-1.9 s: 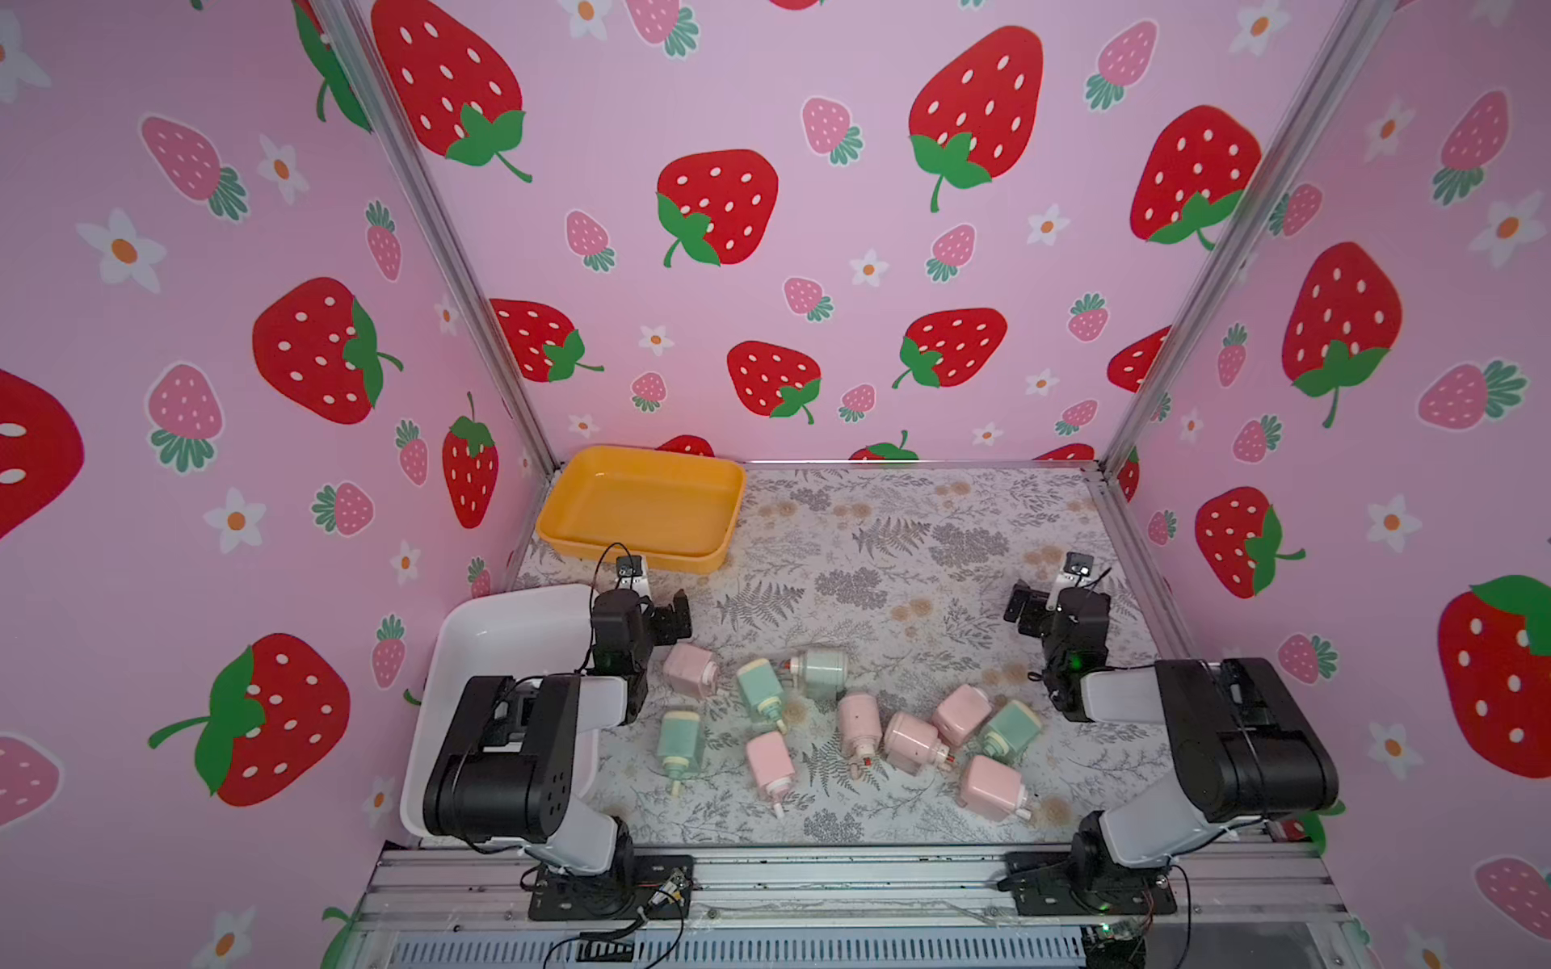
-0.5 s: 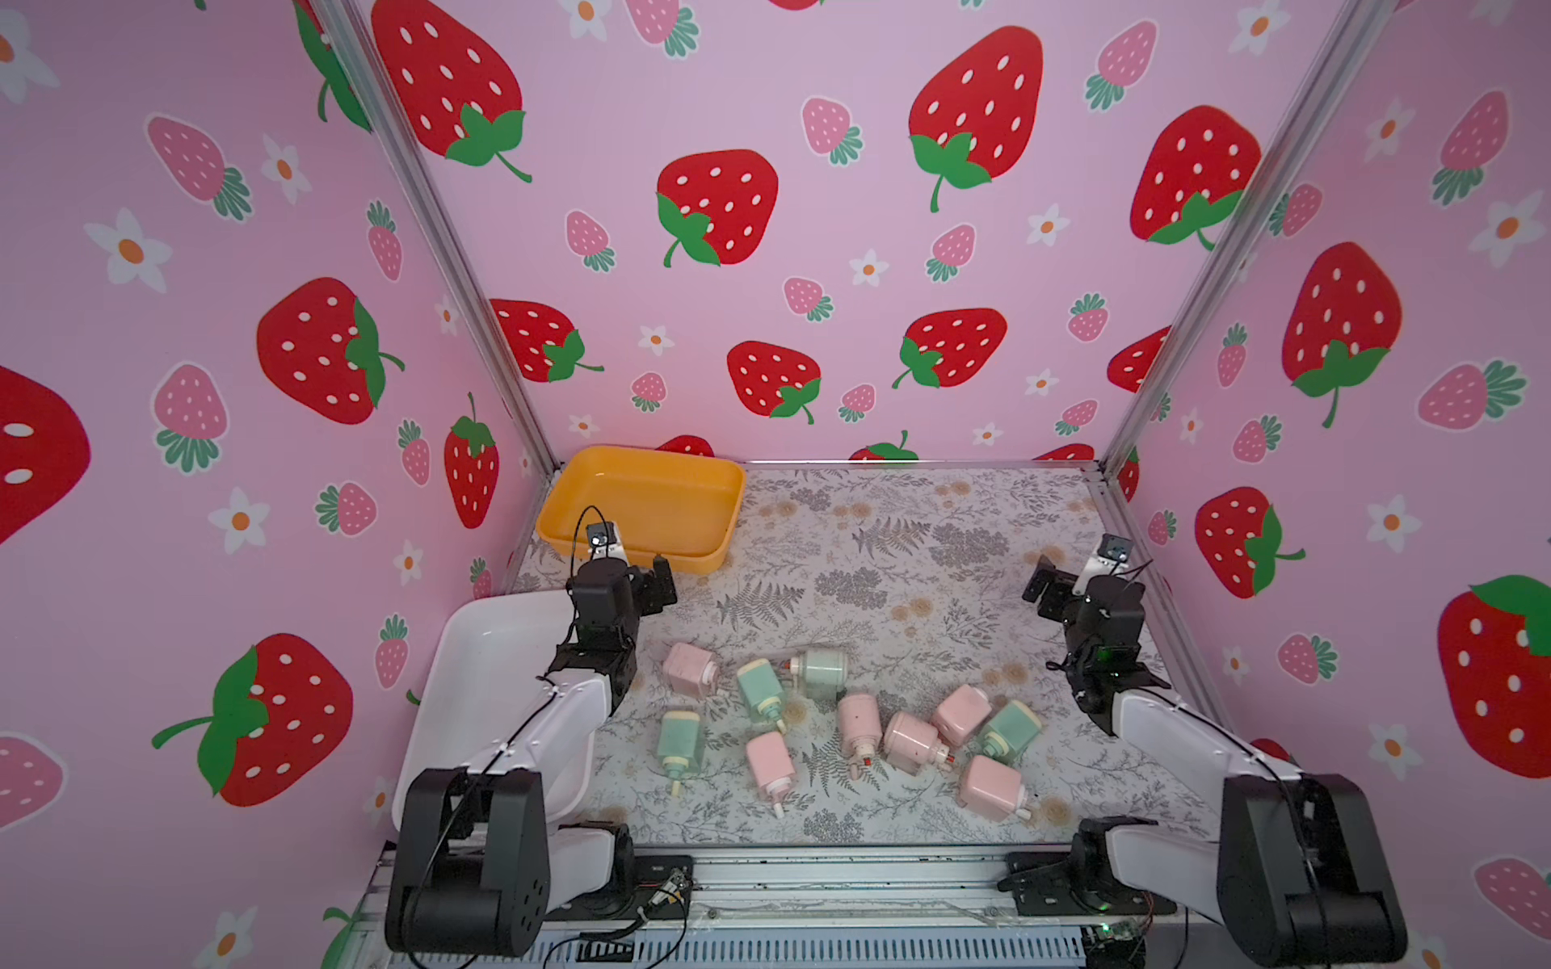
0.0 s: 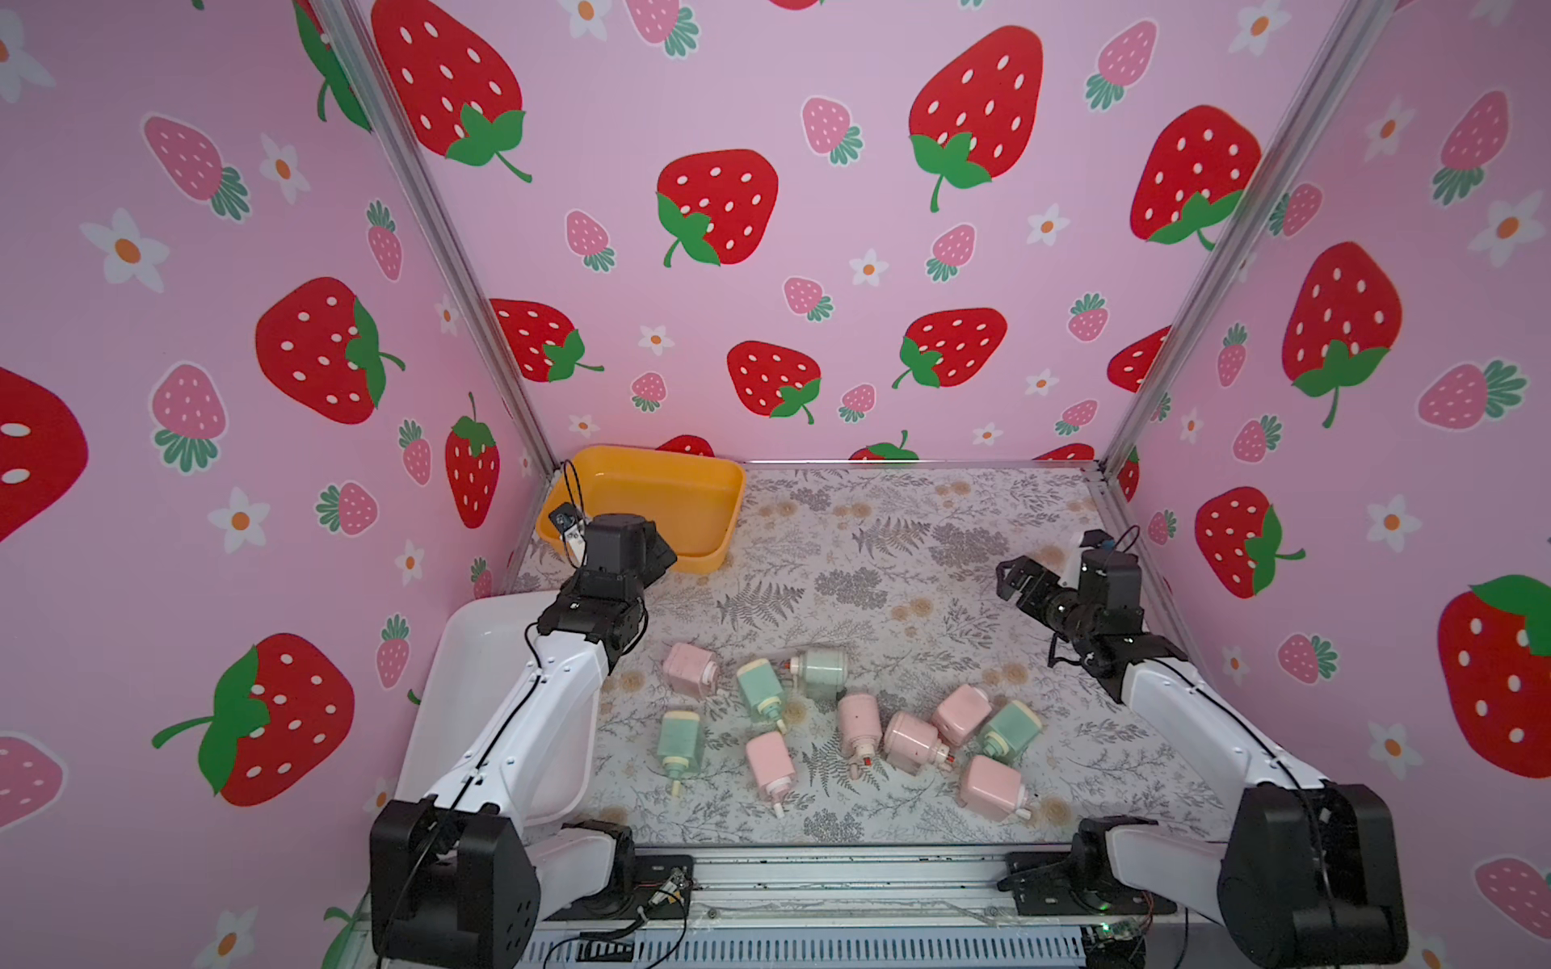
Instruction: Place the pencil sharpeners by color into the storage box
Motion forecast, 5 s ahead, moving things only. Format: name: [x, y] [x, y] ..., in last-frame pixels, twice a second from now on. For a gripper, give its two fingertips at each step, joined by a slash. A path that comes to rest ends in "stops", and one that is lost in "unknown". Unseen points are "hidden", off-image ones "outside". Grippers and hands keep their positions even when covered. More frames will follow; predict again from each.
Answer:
orange storage tray: [642, 506] [642, 506] [642, 506] [642, 506] [650, 508] [673, 512] [712, 517] [759, 523] [807, 528] stops
robot's left gripper: [597, 576]/[647, 536] [610, 569]/[646, 522] [657, 521]/[695, 494] [726, 523]/[762, 524] [735, 529]/[753, 530] [771, 524]/[786, 523] [795, 533]/[809, 530] [886, 530]/[903, 524] [825, 504]/[876, 499] [732, 550]/[788, 544] [684, 568]/[735, 549]
robot's right gripper: [999, 565]/[1043, 591] [990, 581]/[1034, 605] [1003, 589]/[1051, 614] [1003, 591]/[1051, 616] [1004, 596]/[1052, 621] [1008, 597]/[1057, 622] [1014, 602]/[1065, 626] [1008, 603]/[1058, 627] [970, 575]/[1017, 594] [904, 542]/[945, 546] [894, 524]/[918, 525]

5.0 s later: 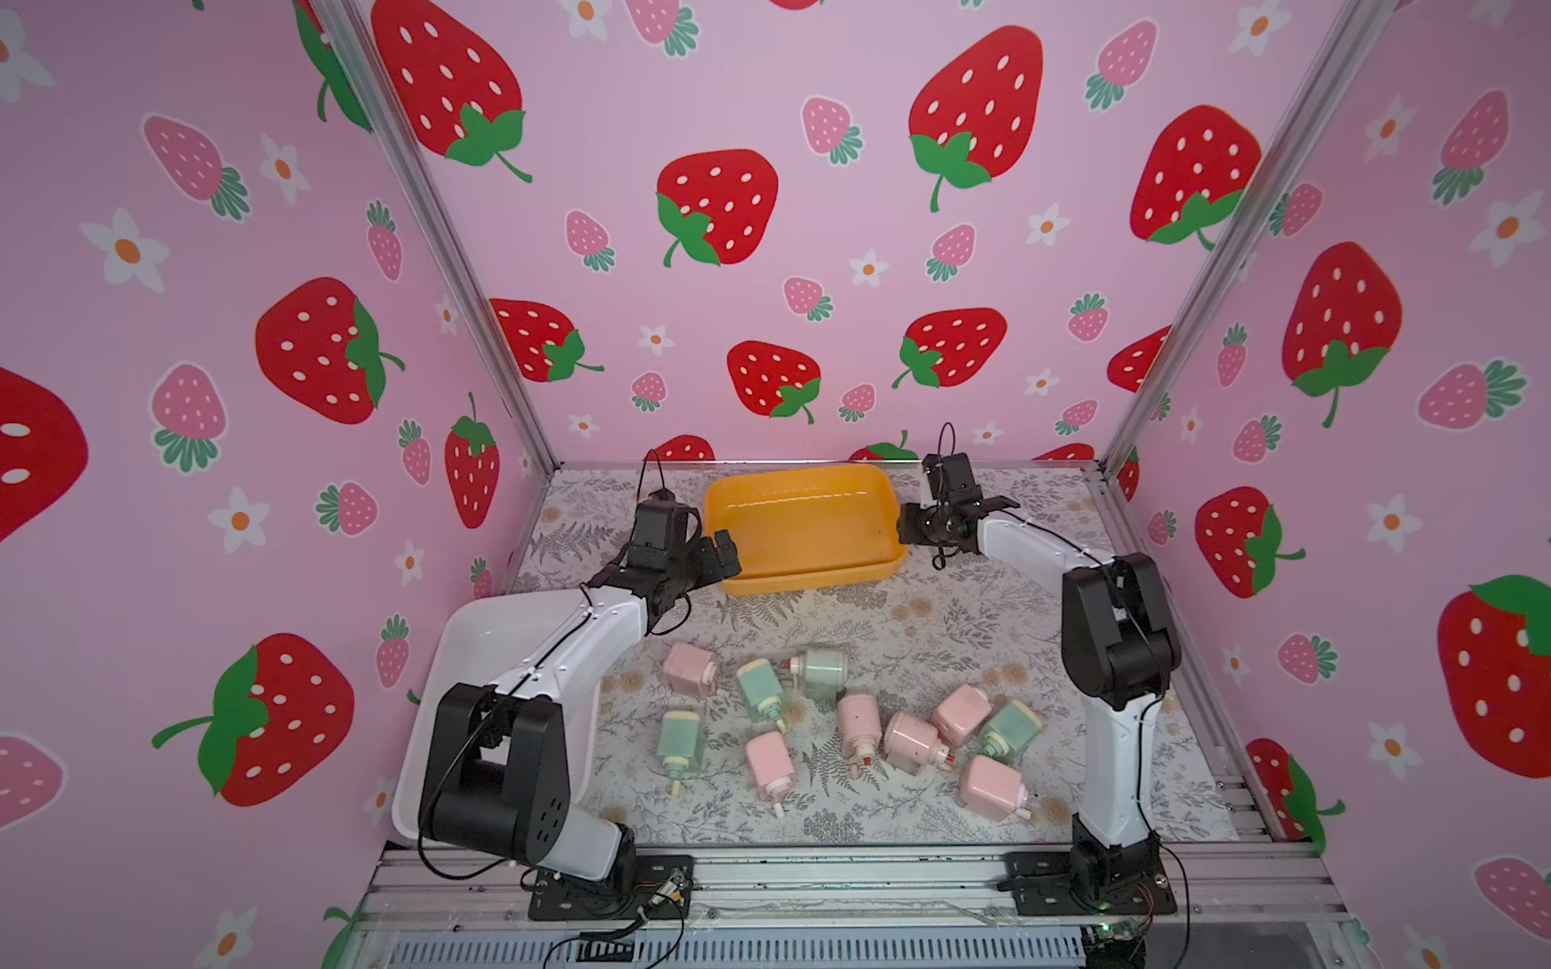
orange storage tray: [807, 528] [813, 527] [841, 527] [899, 533] [950, 543] stops
robot's left gripper: [684, 568]/[735, 549] [678, 577]/[728, 557] [686, 583]/[734, 563] [681, 590]/[730, 569] [666, 593]/[715, 568] [640, 603]/[692, 575] [599, 625]/[648, 586] [557, 636]/[593, 585] [536, 618]/[560, 564] [542, 608]/[559, 563] [570, 599]/[580, 577]
robot's right gripper: [894, 524]/[918, 525] [899, 526]/[902, 526] [926, 536]/[929, 536] [996, 541]/[1000, 541] [1044, 549]/[1048, 550] [1046, 539]/[1050, 539] [1033, 535]/[1078, 540] [982, 515]/[1028, 527] [917, 549]/[965, 548] [925, 539]/[973, 536] [935, 544]/[986, 540]

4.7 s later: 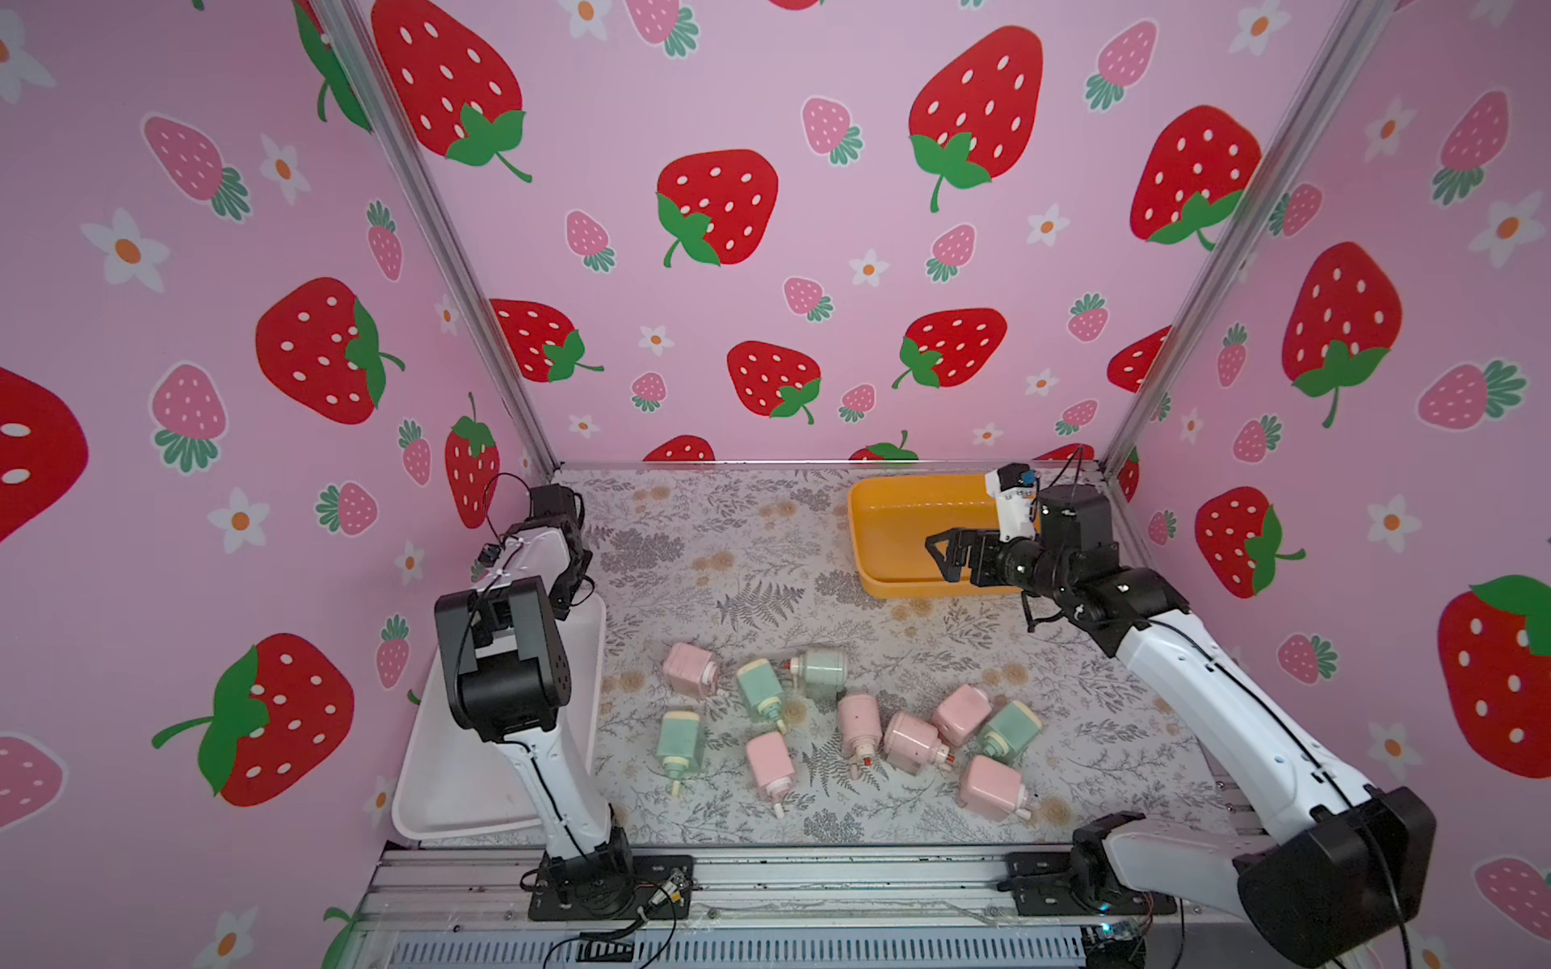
white storage tray: [502, 712] [528, 668] [555, 624] [587, 580] [635, 538] [691, 523] [717, 531] [744, 538] stops
robot's left gripper: [551, 613]/[566, 575] [589, 589]/[595, 577] [630, 569]/[635, 562] [698, 535]/[704, 532] [737, 531]/[743, 530] [790, 531]/[795, 530] [813, 536]/[820, 534] [839, 546]/[854, 540] [821, 525]/[863, 509] [828, 527]/[873, 511] [838, 526]/[881, 510]
robot's right gripper: [926, 542]/[975, 539] [938, 544]/[991, 541] [949, 553]/[1004, 549] [958, 557]/[1014, 557] [941, 556]/[993, 564] [904, 542]/[948, 555] [885, 542]/[924, 560] [874, 541]/[910, 560] [860, 541]/[893, 558] [835, 537]/[868, 553] [820, 539]/[853, 555]

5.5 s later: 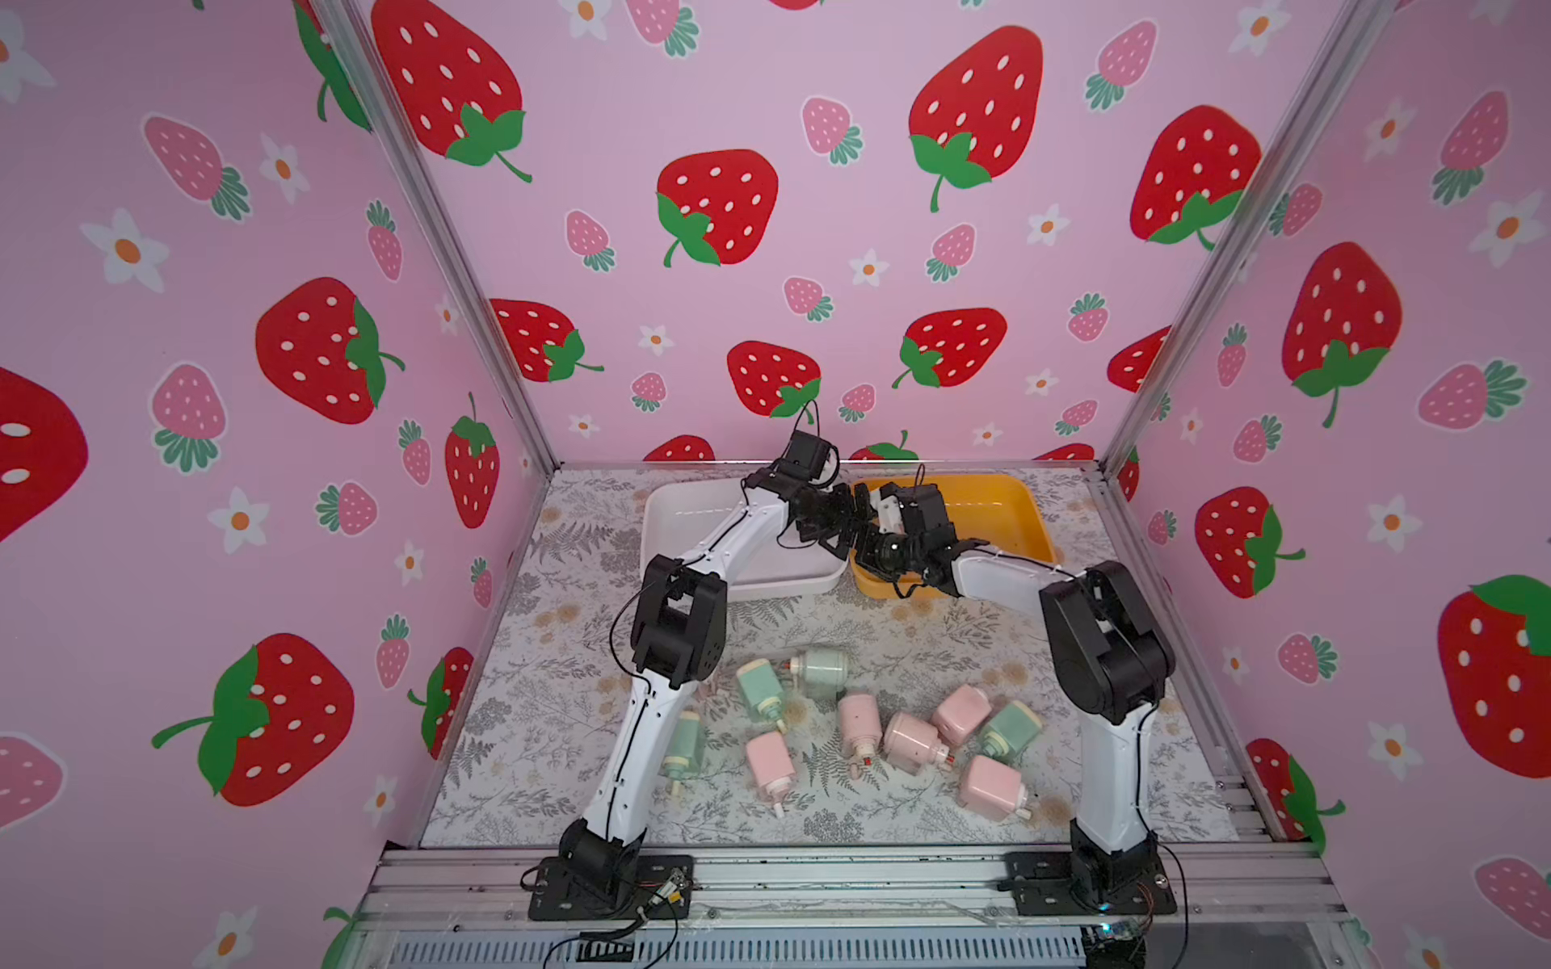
robot's left gripper: [838, 529]/[880, 513] [832, 533]/[875, 520] [822, 538]/[868, 527] [821, 541]/[866, 535] [818, 539]/[845, 537] [818, 532]/[838, 530] [816, 536]/[846, 533] [816, 543]/[869, 543] [823, 627]/[876, 646] [824, 634]/[874, 660] [823, 642]/[872, 668]
robot's right gripper: [817, 539]/[849, 556] [811, 543]/[843, 560] [811, 549]/[844, 563] [871, 554]/[913, 567] [932, 589]/[983, 603] [951, 602]/[1006, 616] [957, 624]/[1014, 634] [951, 673]/[1009, 679] [944, 742]/[1007, 733] [947, 764]/[1013, 759] [948, 778]/[1015, 775]

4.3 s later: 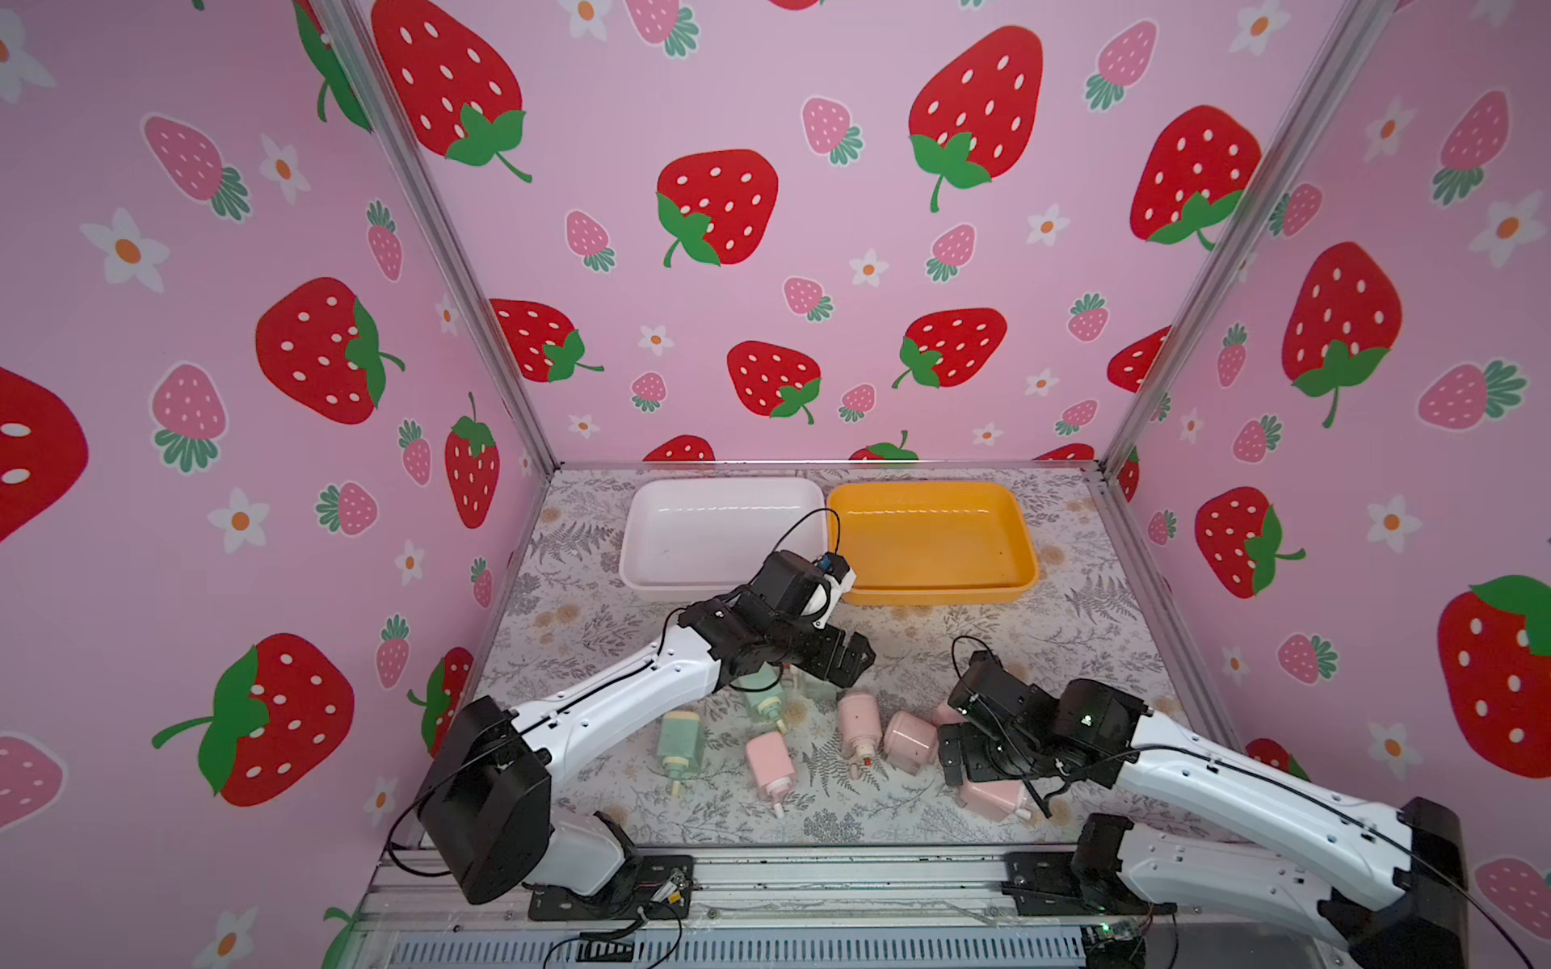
pink pencil sharpener: [991, 787] [990, 792] [989, 797] [985, 773] [975, 708] [965, 642] [969, 569] [989, 547] [990, 533] stops
robot's left gripper: [821, 635]/[872, 659] [824, 640]/[873, 666] [824, 640]/[873, 666] [824, 640]/[873, 666] [818, 632]/[870, 655] [808, 613]/[863, 627] [806, 588]/[862, 592] [797, 554]/[852, 551] [795, 531]/[847, 527] stops
robot's right gripper: [944, 756]/[1009, 749] [947, 771]/[1013, 768] [958, 797]/[1022, 791] [975, 792]/[1012, 788] [982, 760]/[1019, 756] [948, 629]/[982, 626] [959, 556]/[990, 555] [980, 531]/[1009, 531] [978, 519]/[1007, 518] stops

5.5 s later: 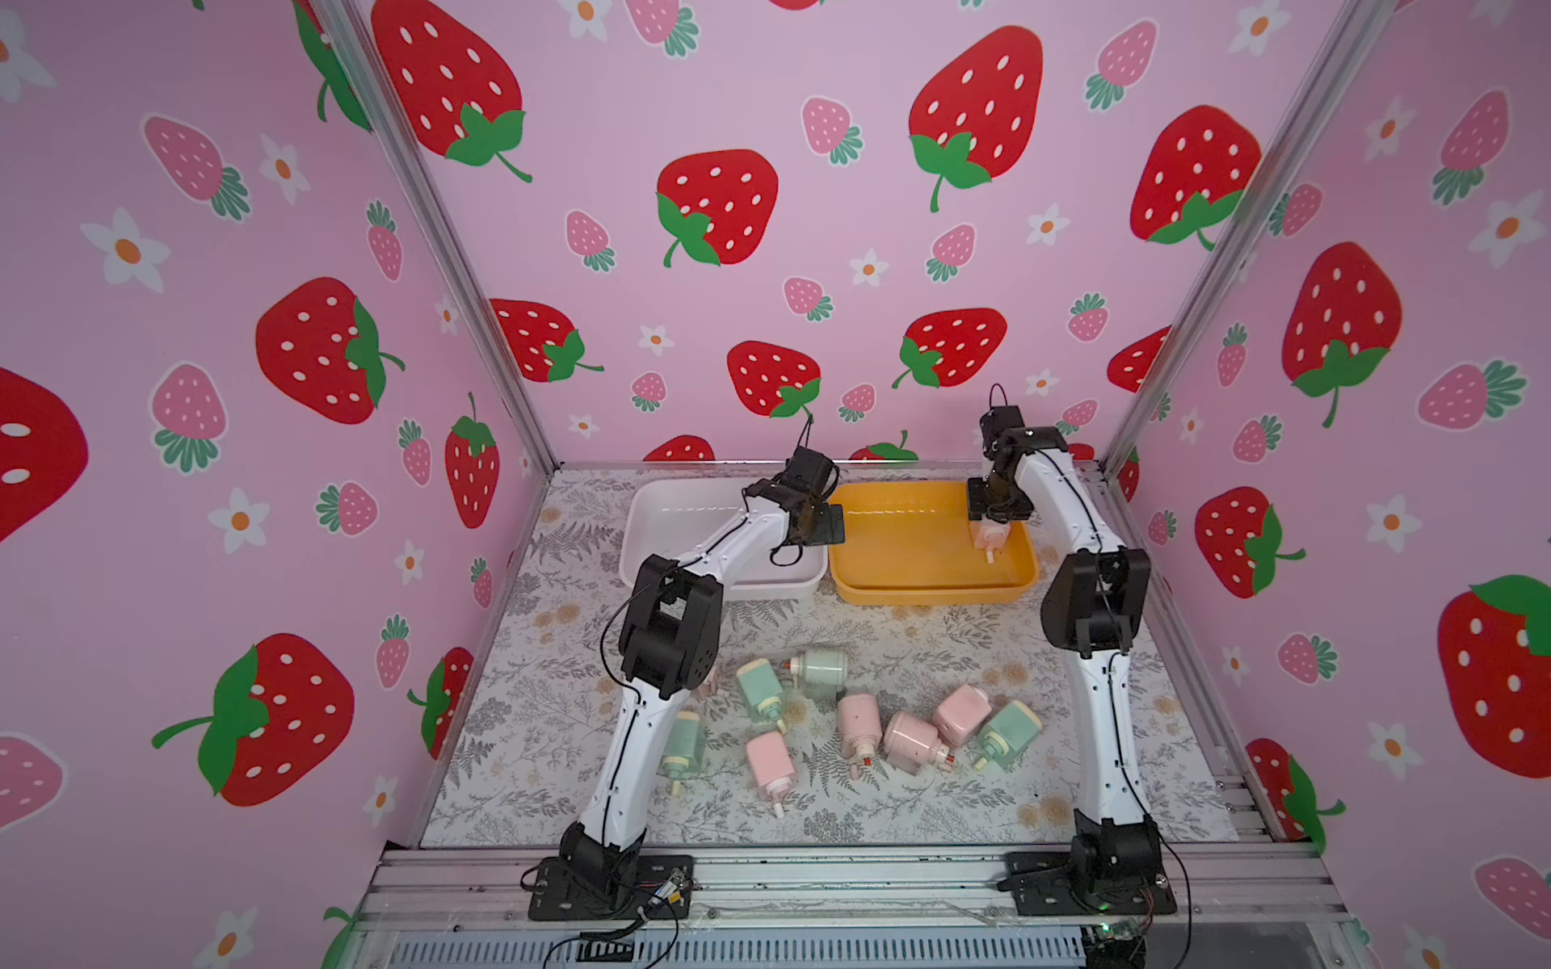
robot's left gripper: [785, 536]/[834, 529] [784, 536]/[834, 529] [788, 538]/[838, 531] [788, 539]/[838, 532] [789, 539]/[838, 532] [797, 541]/[846, 535] [806, 530]/[858, 525] [792, 565]/[844, 564] [779, 571]/[833, 574] [775, 574]/[830, 576] [774, 587]/[827, 591]
robot's right gripper: [976, 516]/[1004, 514] [976, 513]/[1004, 512] [974, 515]/[1008, 513] [976, 519]/[1008, 516] [972, 520]/[1007, 513] [960, 511]/[1012, 502] [947, 534]/[1002, 530] [934, 600]/[983, 571] [897, 699]/[933, 654] [891, 749]/[930, 709] [888, 752]/[928, 716]

